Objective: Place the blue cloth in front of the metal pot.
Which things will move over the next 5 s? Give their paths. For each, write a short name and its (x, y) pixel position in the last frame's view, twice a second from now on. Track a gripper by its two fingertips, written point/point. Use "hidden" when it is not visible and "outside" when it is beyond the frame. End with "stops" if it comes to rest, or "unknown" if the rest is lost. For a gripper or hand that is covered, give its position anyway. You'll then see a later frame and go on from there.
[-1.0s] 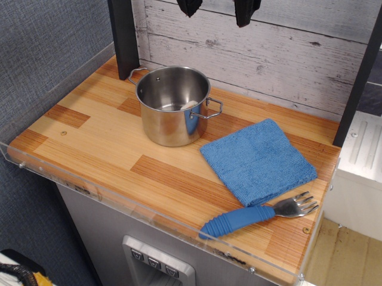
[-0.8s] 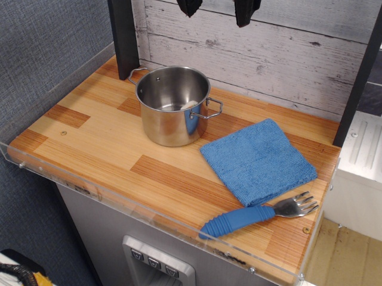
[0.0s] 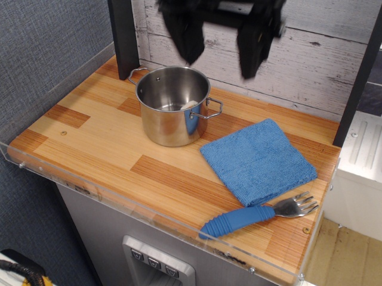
blue cloth: (258, 162) (258, 162) (258, 162) (258, 162) (258, 162) (251, 163) (213, 166) (144, 170) (107, 153) (98, 145) (95, 144)
black robot gripper: (190, 64)/(248, 78) (174, 109)/(224, 123) (193, 148)/(236, 166) (216, 160)/(258, 178) (235, 171)/(275, 191) (227, 172)/(266, 191) (189, 175)/(229, 191) (116, 181)/(158, 197) (80, 164)/(121, 176) (73, 155)/(113, 165) (73, 154)/(113, 163)

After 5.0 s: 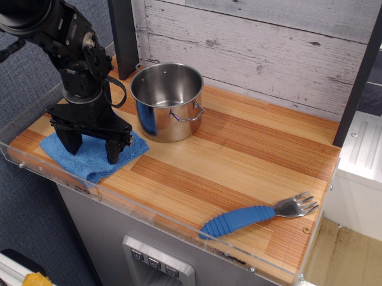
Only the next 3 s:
black robot gripper: (73, 154)/(113, 163) (81, 141)/(123, 151) (85, 117)/(129, 128) (99, 92)/(147, 99) (124, 63)/(171, 79) (130, 58)/(177, 76) (130, 59)/(176, 76)

